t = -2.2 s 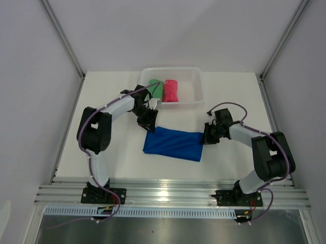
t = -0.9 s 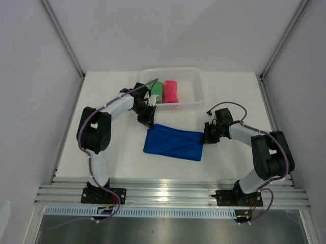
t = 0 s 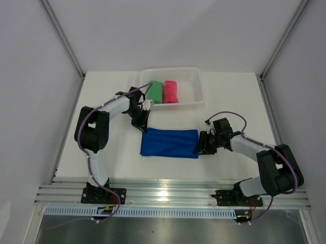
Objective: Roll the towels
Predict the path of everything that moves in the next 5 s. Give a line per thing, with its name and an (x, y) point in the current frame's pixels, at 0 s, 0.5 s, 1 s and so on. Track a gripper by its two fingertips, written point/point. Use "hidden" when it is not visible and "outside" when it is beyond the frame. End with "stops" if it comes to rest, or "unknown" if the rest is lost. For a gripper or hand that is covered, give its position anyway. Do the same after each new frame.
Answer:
blue towel: (170, 143) (170, 143) (170, 143) (170, 143) (170, 143) (171, 146) (171, 149) (171, 151) (168, 154) stops
robot's left gripper: (147, 133)/(147, 133) (145, 132)/(145, 132) (142, 133)/(144, 133) (144, 150)/(146, 154) (145, 153)/(144, 158) (145, 155)/(145, 155) (144, 155)/(144, 157) (143, 146)/(144, 151) (128, 139)/(131, 141) (121, 141)/(126, 143) (121, 142)/(125, 143)
robot's right gripper: (194, 152)/(199, 153) (197, 153)/(197, 153) (195, 148)/(199, 149) (194, 134)/(198, 135) (194, 132)/(197, 133) (196, 135)/(196, 135) (198, 137)/(198, 137) (197, 149)/(197, 149) (192, 137)/(199, 136) (160, 132)/(164, 126) (150, 136)/(153, 129)

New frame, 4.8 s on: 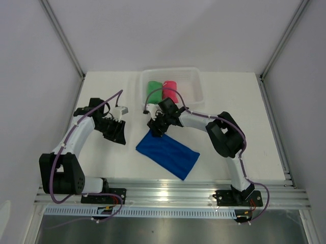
blue towel: (168, 154) (168, 154) (174, 153) (178, 149) (183, 145) (184, 144) (184, 144) (178, 143) (170, 146) (167, 148) (165, 149)
robot's left gripper: (121, 142)/(125, 143) (121, 142)/(125, 143) (121, 141)/(125, 143) (133, 142)/(136, 145) (157, 155)/(157, 161) (173, 167)/(171, 176) (176, 165)/(174, 171) (165, 163)/(165, 163) (153, 164)/(153, 164) (150, 165)/(150, 165) (150, 166)/(150, 166)
robot's right gripper: (153, 136)/(156, 129) (150, 134)/(150, 134) (177, 130)/(177, 130) (186, 120)/(190, 121) (196, 114)/(202, 114) (205, 121)/(212, 116) (209, 130)/(216, 125) (202, 136)/(208, 131) (174, 171)/(177, 162) (172, 176)/(175, 166) (172, 178)/(174, 171)

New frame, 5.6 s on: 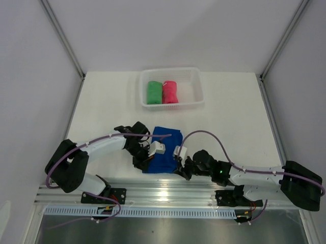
blue towel: (164, 150) (165, 148) (166, 147) (166, 145) (166, 143) (166, 142) (166, 142) (163, 142) (160, 147) stops
robot's left gripper: (147, 171)/(147, 171) (150, 162)/(150, 163) (150, 160)/(151, 162) (149, 154)/(151, 157) (155, 146)/(155, 153) (154, 150)/(153, 159) (155, 152)/(154, 157) (150, 156)/(150, 157) (150, 162)/(150, 163) (149, 163)/(149, 164) (148, 161)/(148, 165)
robot's right gripper: (173, 171)/(173, 171) (176, 165)/(176, 165) (177, 164)/(177, 164) (177, 161)/(177, 161) (176, 158)/(176, 158) (176, 158)/(176, 158) (177, 155)/(180, 152) (178, 165)/(181, 158) (171, 164)/(173, 154) (168, 170)/(170, 160) (168, 164)/(168, 164)

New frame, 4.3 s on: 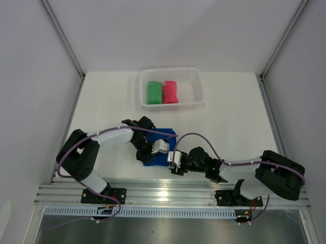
blue towel: (159, 147) (159, 147) (160, 153) (161, 155) (162, 154) (162, 150) (162, 150) (162, 149) (162, 148) stops
robot's left gripper: (149, 163)/(149, 164) (149, 162)/(148, 164) (146, 162)/(146, 167) (147, 162)/(147, 167) (147, 153)/(149, 158) (153, 150)/(155, 156) (154, 150)/(155, 154) (153, 150)/(155, 153) (153, 151)/(155, 154) (153, 151)/(154, 154) (149, 151)/(150, 155)
robot's right gripper: (168, 168)/(170, 158) (167, 166)/(168, 162) (167, 167)/(168, 166) (170, 170)/(170, 170) (171, 165)/(172, 164) (171, 161)/(171, 161) (172, 159)/(174, 157) (170, 167)/(175, 157) (165, 167)/(169, 152) (165, 165)/(168, 153) (165, 159)/(166, 156)

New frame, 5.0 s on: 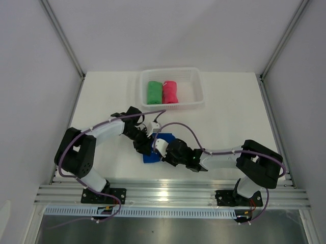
blue towel: (159, 148) (157, 155) (157, 157) (157, 157) (154, 156) (153, 156) (151, 158) (150, 158) (150, 158) stops
robot's left gripper: (149, 151)/(150, 155) (145, 144)/(146, 151) (148, 152)/(148, 163) (146, 159)/(146, 166) (144, 162)/(144, 162) (143, 162)/(143, 163) (141, 158)/(141, 164) (141, 152)/(142, 156) (140, 156)/(140, 156) (139, 154)/(139, 154) (138, 153)/(138, 153)
robot's right gripper: (165, 159)/(166, 156) (163, 166)/(164, 163) (161, 167)/(162, 166) (161, 167)/(162, 165) (166, 168)/(170, 159) (162, 168)/(166, 159) (162, 166)/(162, 166) (161, 167)/(161, 167) (161, 166)/(165, 164) (163, 155)/(167, 152) (149, 158)/(149, 158)

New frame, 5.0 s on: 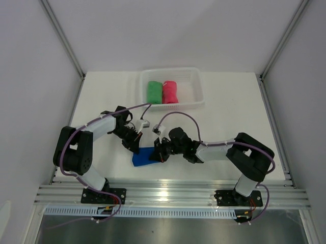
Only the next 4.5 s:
robot's left gripper: (138, 153)/(138, 153) (137, 152)/(137, 152) (137, 152)/(137, 152) (135, 147)/(138, 151) (141, 140)/(143, 150) (138, 146)/(139, 162) (138, 152)/(138, 160) (139, 156)/(138, 163) (139, 159)/(138, 165) (139, 160)/(138, 166)
robot's right gripper: (149, 158)/(149, 158) (149, 155)/(149, 155) (143, 150)/(143, 150) (145, 149)/(145, 149) (145, 148)/(145, 148) (145, 148)/(145, 148) (152, 147)/(152, 147) (174, 134)/(188, 126) (166, 158)/(172, 141) (155, 166)/(157, 149)

